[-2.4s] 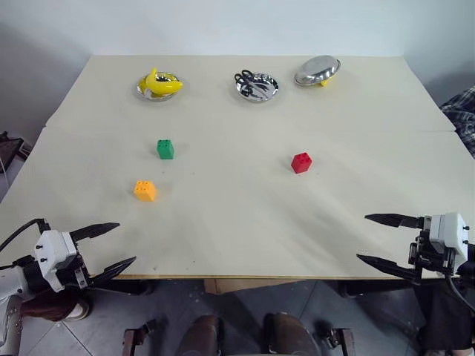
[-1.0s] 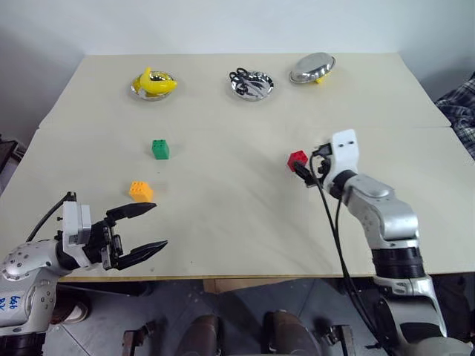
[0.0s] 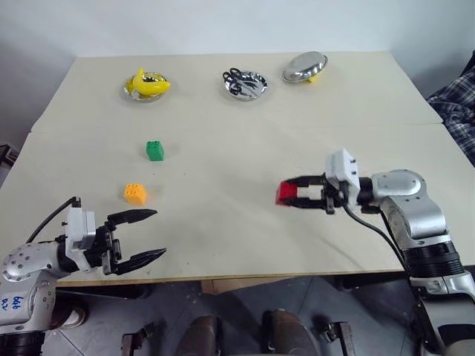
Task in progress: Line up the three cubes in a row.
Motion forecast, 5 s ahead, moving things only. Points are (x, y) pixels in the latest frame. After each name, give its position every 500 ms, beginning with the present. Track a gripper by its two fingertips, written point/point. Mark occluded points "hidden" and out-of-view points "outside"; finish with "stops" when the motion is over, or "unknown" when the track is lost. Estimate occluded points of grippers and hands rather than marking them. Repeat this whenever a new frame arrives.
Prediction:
red cube block: (286, 194) (301, 207) (307, 206) (307, 206) (313, 208) (315, 208) (315, 208) (317, 208) (317, 208) (316, 208) (322, 210)
green cube block: (155, 151) (157, 150) (158, 150) (158, 150) (167, 148) (169, 148) (167, 147) (169, 146) (171, 146) (184, 127) (238, 184)
orange cube block: (135, 194) (137, 193) (138, 192) (138, 192) (147, 189) (149, 188) (147, 188) (147, 187) (149, 186) (147, 187) hidden
left gripper: (157, 212)/(167, 249) (153, 226)/(160, 264) (153, 225)/(160, 263) (139, 222)/(151, 258) (70, 231)/(99, 246) (90, 160)/(122, 173) (143, 148)/(161, 155) (167, 140)/(182, 148) (174, 140)/(184, 146) (186, 119)/(198, 128) (246, 179)/(248, 194)
right gripper: (283, 182)/(281, 201) (295, 197)/(297, 215) (301, 195)/(302, 215) (311, 173)/(313, 206) (326, 175)/(318, 213) (332, 177)/(321, 216) (337, 159)/(324, 196) (332, 157)/(320, 195) (329, 162)/(316, 199) (329, 166)/(317, 204) (376, 188)/(360, 224)

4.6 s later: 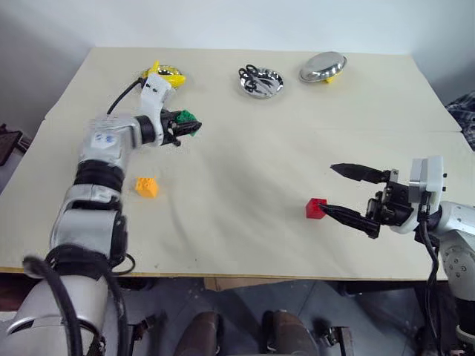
green cube block: (187, 122) (250, 200) (274, 198) (280, 205) (277, 205) (272, 205) (267, 205) (272, 207) stops
orange cube block: (147, 187) hidden (152, 185) (156, 183) hidden hidden (141, 188) (148, 186) (148, 186) (151, 185) (154, 184)
left gripper: (189, 113)/(202, 124) (260, 196)/(259, 212) (279, 191)/(281, 209) (284, 197)/(287, 216) (277, 176)/(280, 202) (267, 150)/(269, 185) (90, 188)/(122, 205) (68, 240)/(101, 248) (125, 185)/(154, 193) (141, 183)/(168, 186) (149, 179)/(167, 182)
right gripper: (330, 167)/(317, 205) (387, 193)/(371, 228) (390, 199)/(373, 236) (387, 204)/(370, 241) (375, 201)/(360, 238) (361, 197)/(349, 234) (321, 185)/(317, 228) (341, 191)/(342, 236) (352, 194)/(351, 237) (344, 204)/(343, 248) (343, 204)/(342, 249)

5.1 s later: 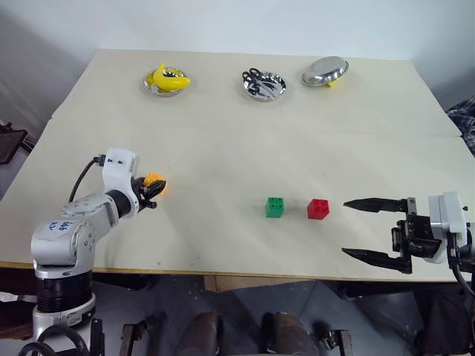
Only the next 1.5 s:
orange cube block: (154, 183) (185, 186) (212, 199) (229, 207)
left gripper: (151, 179)/(166, 181) (183, 178)/(195, 189) (213, 190)/(217, 207) (229, 197)/(230, 221)
right gripper: (343, 204)/(341, 249) (351, 205)/(347, 249) (361, 209)/(355, 252) (367, 210)/(359, 253)

